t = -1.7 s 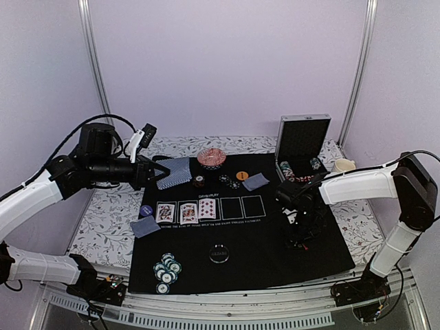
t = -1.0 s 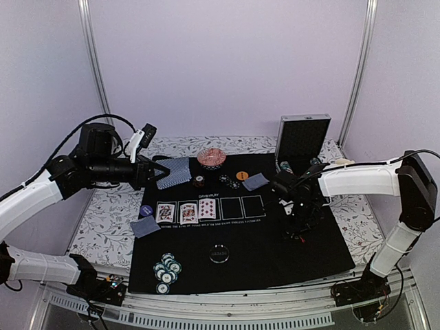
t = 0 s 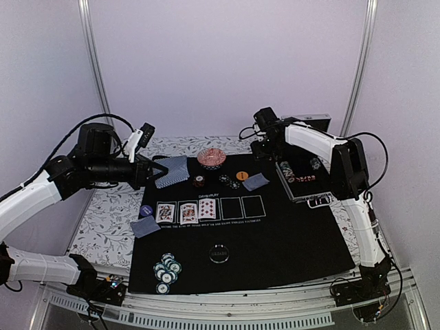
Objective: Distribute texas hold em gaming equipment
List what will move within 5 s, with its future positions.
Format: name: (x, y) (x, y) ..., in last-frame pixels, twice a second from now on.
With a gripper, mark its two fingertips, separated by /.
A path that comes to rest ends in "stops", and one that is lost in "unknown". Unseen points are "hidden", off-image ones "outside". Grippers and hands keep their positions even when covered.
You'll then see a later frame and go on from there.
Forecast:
deck of blue-backed cards: (171, 172) (171, 172) (171, 172) (172, 172) (179, 177) (191, 188) (196, 193) (197, 195) stops
blue-backed playing card: (171, 172) (171, 172) (171, 172) (172, 172) (179, 176) (191, 187) (196, 192) (197, 193) (197, 194) stops
left gripper: (168, 170)/(168, 173) (168, 170)/(168, 173) (168, 170)/(168, 173) (169, 170)/(168, 173) (176, 175)/(174, 178) (188, 188)/(186, 192) (192, 196)/(189, 199) (193, 198)/(190, 201) (194, 199)/(191, 204) (195, 200)/(192, 204) (197, 199)/(193, 203)
right gripper: (256, 160)/(268, 161) (253, 160)/(269, 162) (250, 159)/(269, 163) (247, 174)/(262, 179) (228, 191)/(229, 205) (198, 176)/(191, 206) (196, 178)/(189, 205) (197, 184)/(189, 206) (199, 186)/(190, 206) (202, 188)/(191, 206) (203, 187)/(192, 205)

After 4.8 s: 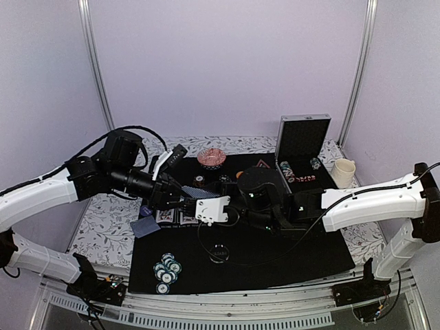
deck of blue-backed cards: (199, 197) (200, 197) (201, 197) (201, 196) (200, 195) (199, 195) (199, 195) (199, 195) (199, 195) (229, 193) (243, 191)
blue-backed playing card: (200, 194) (201, 193) (203, 192) (203, 191) (201, 190) (201, 190) (201, 190) (201, 190) (199, 190) (191, 173) (202, 186)
left gripper: (197, 199)/(192, 204) (198, 198)/(194, 203) (200, 196)/(195, 202) (198, 194)/(194, 199) (192, 192)/(189, 197) (190, 191)/(187, 195) (187, 192)/(185, 196) (186, 193)/(184, 196) (185, 191)/(183, 195) (178, 171)/(177, 174) (194, 179)/(192, 182)
right gripper: (203, 187)/(192, 205) (203, 187)/(193, 205) (203, 187)/(193, 204) (204, 186)/(194, 203) (204, 186)/(195, 203) (205, 186)/(195, 203) (205, 186)/(195, 203) (205, 186)/(196, 203) (212, 186)/(202, 201) (232, 188)/(228, 197) (246, 186)/(243, 194)

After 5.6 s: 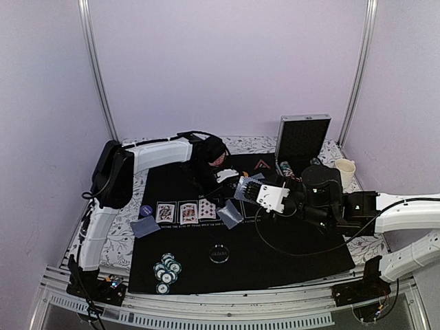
deck of blue-backed cards: (249, 190) (249, 191) (249, 192) (250, 192) (251, 193) (252, 194) (252, 194) (248, 195) (244, 204) (242, 216) (244, 235)
blue-backed playing card: (249, 190) (249, 191) (249, 192) (250, 192) (251, 193) (252, 194) (252, 194) (248, 195) (244, 195) (242, 191) (226, 214)
left gripper: (225, 204)/(221, 207) (230, 204)/(224, 207) (234, 202)/(224, 205) (235, 203)/(221, 206) (234, 202)/(218, 205) (231, 191)/(216, 194) (217, 158)/(205, 167) (228, 173)/(226, 180) (239, 188)/(235, 198) (244, 190)/(237, 201) (223, 194)/(210, 202)
right gripper: (252, 185)/(249, 193) (252, 186)/(249, 194) (253, 186)/(249, 194) (253, 187)/(250, 195) (254, 187)/(250, 196) (254, 188)/(251, 197) (254, 188)/(251, 197) (250, 190)/(247, 198) (249, 187)/(245, 205) (252, 185)/(247, 212) (253, 186)/(254, 215)

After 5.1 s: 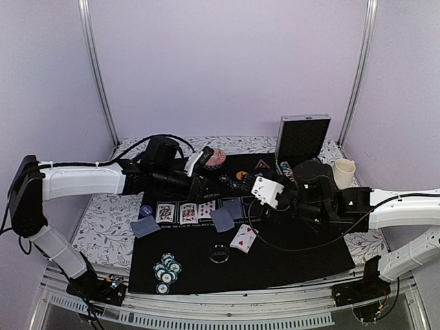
deck of blue-backed cards: (244, 239) (244, 239) (244, 239) (244, 239) (244, 240) (245, 241) (245, 238) (227, 230) (206, 226) (185, 223) (180, 216)
left gripper: (219, 195)/(204, 203) (217, 216)/(206, 224) (220, 238)/(208, 247) (233, 254)/(225, 264) (244, 250)/(233, 260) (242, 249)/(232, 258) (234, 235)/(226, 246) (195, 182)/(196, 204) (195, 197)/(193, 219) (195, 212)/(190, 235) (193, 214)/(189, 231)
right gripper: (254, 186)/(255, 215) (251, 198)/(258, 214) (242, 212)/(249, 223) (242, 216)/(251, 225) (243, 223)/(253, 231) (244, 231)/(252, 236) (242, 228)/(249, 228) (231, 218)/(234, 222) (214, 217)/(217, 221) (197, 216)/(200, 220) (210, 205)/(214, 213)

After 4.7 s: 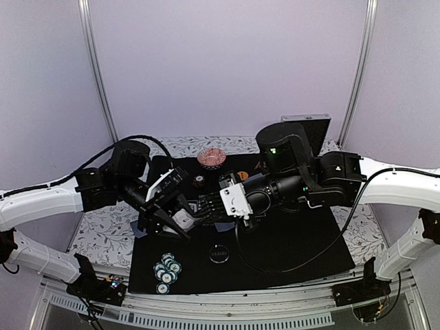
deck of blue-backed cards: (179, 222) (181, 210) (183, 204) (187, 218) (189, 222) (191, 227) (195, 235) (196, 239) (197, 244) stops
blue-backed playing card: (222, 219) (222, 219) (222, 219) (222, 219) (222, 217) (222, 215) (221, 207) (213, 223) (205, 240) (197, 239) (194, 238)
blue-backed playing card: hidden hidden hidden hidden hidden hidden hidden hidden (204, 242) (197, 241) (195, 238)
left gripper: (196, 216)/(190, 239) (191, 212)/(187, 225) (187, 211)/(185, 217) (189, 223)/(184, 230) (192, 227)/(186, 235) (194, 231)/(187, 239) (199, 236)/(190, 246) (194, 223)/(188, 230) (189, 209)/(187, 215) (189, 229)/(188, 234) (190, 229)/(188, 233)
right gripper: (192, 215)/(195, 220) (225, 197)/(230, 207) (248, 188)/(255, 202) (233, 218)/(238, 223) (232, 216)/(236, 221) (230, 215)/(234, 220) (230, 210)/(233, 214) (225, 223)/(228, 227) (220, 237)/(223, 240) (214, 235)/(216, 239) (210, 232)/(213, 236)

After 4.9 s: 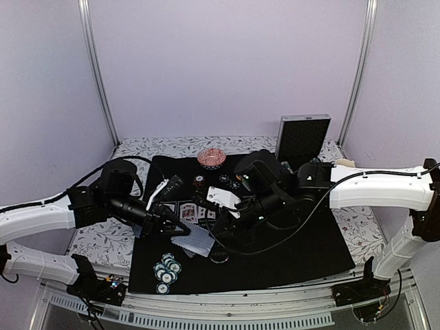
blue-backed playing card: (194, 239) (193, 231) (191, 223) (192, 219) (194, 224) (194, 229) (198, 226) (199, 221) (176, 207) (171, 206) (167, 205)
blue-backed playing card: (195, 239) (194, 232) (194, 225) (195, 220) (196, 226) (195, 230) (200, 227) (214, 220) (255, 196) (254, 203) (253, 207)
left gripper: (190, 230)/(188, 234) (183, 223)/(183, 230) (175, 216)/(178, 227) (172, 210)/(175, 224) (175, 210)/(177, 222) (184, 215)/(182, 224) (188, 223)/(184, 227) (190, 216)/(188, 220) (171, 203)/(169, 206) (165, 203)/(164, 206) (161, 203)/(160, 206)
right gripper: (210, 232)/(213, 237) (207, 229)/(210, 233) (204, 226)/(206, 229) (204, 223)/(206, 227) (206, 229)/(208, 232) (205, 232)/(207, 236) (209, 228)/(211, 232) (222, 224)/(224, 227) (257, 202)/(260, 205) (253, 207)/(257, 211) (249, 210)/(254, 216)

